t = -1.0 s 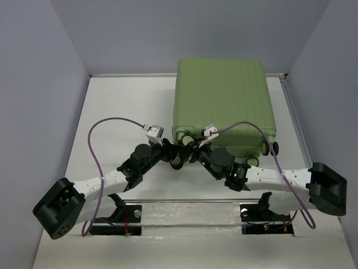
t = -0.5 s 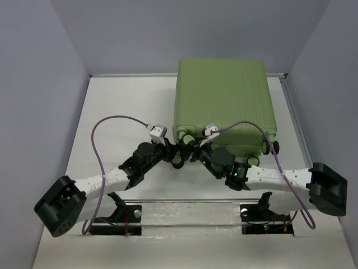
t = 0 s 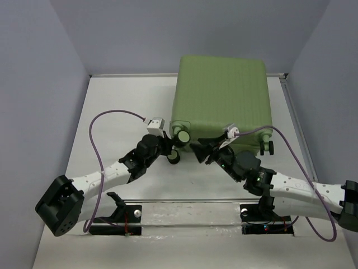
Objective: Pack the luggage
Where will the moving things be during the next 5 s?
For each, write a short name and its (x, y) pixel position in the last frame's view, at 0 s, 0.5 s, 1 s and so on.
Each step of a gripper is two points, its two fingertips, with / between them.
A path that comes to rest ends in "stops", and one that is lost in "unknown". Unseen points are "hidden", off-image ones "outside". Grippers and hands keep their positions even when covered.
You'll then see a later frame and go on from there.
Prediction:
green hard-shell suitcase: (222, 105) (220, 104) (219, 104) (228, 106) (232, 108) (232, 108) (232, 108) (232, 108) (232, 108) (233, 109) (231, 106)
robot's left gripper: (172, 140)/(172, 140) (164, 134)/(164, 134) (168, 137)/(168, 137) (184, 148)/(184, 148) (189, 150)/(189, 150) (189, 151)/(189, 151) (189, 151)/(189, 151) (188, 151)/(188, 151) (187, 151)/(187, 151) (183, 143)/(183, 143) (153, 133)/(168, 130)
robot's right gripper: (190, 143)/(195, 140) (170, 146)/(186, 137) (159, 138)/(177, 134) (178, 141)/(196, 140) (191, 149)/(210, 147) (196, 151)/(211, 149) (196, 149)/(216, 145) (194, 149)/(205, 145) (194, 151)/(206, 148) (199, 156)/(210, 153) (194, 152)/(205, 148)

